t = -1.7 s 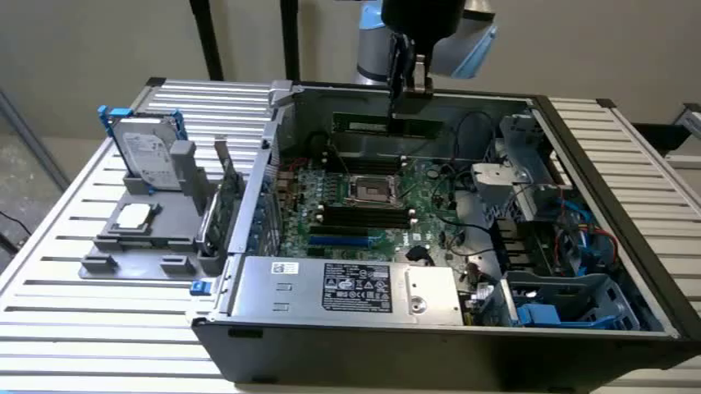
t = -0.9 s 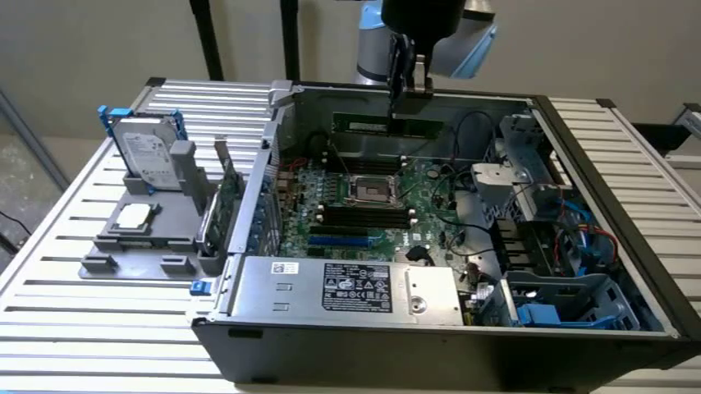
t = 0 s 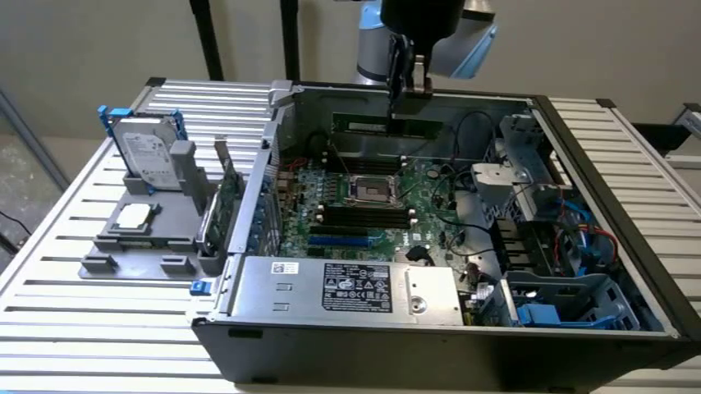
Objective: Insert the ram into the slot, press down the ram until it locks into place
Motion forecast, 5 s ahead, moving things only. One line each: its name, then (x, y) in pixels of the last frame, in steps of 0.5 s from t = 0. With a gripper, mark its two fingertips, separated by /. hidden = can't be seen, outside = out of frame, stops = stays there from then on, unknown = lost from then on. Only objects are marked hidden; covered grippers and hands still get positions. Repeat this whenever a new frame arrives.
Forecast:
green RAM stick: (387, 126) (380, 131) (375, 136) (372, 141) (372, 147) (372, 152) (373, 156) (373, 162) (373, 167) (373, 170) (372, 174)
gripper: (394, 125)/(394, 126) (389, 129)/(389, 131) (381, 134)/(381, 136) (379, 139)/(380, 141) (379, 145)/(379, 147) (379, 151)/(379, 152) (379, 156)/(379, 158) (379, 161)/(379, 163) (379, 166)/(379, 168) (378, 171)/(378, 172) (377, 174)/(377, 176)

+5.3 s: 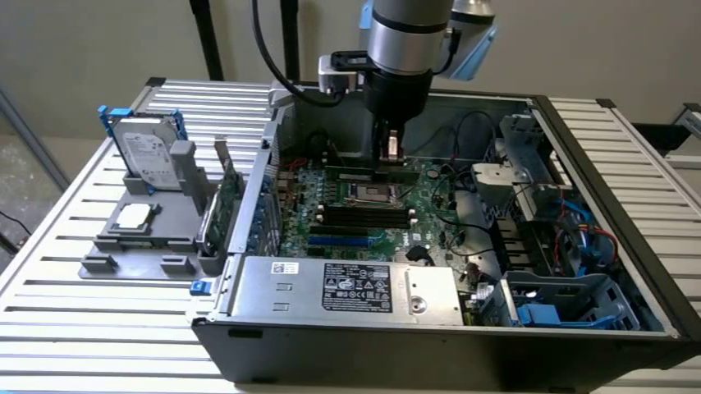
green RAM stick: (371, 176) (371, 180) (370, 184) (370, 188) (370, 193) (369, 198) (369, 202) (369, 204) stops
gripper: (376, 176)/(377, 178) (375, 180)/(376, 181) (375, 184)/(375, 186) (375, 189)/(375, 191) (374, 194)/(374, 195) (373, 198)/(373, 200) (372, 203)/(373, 204) (373, 205)/(373, 206) stops

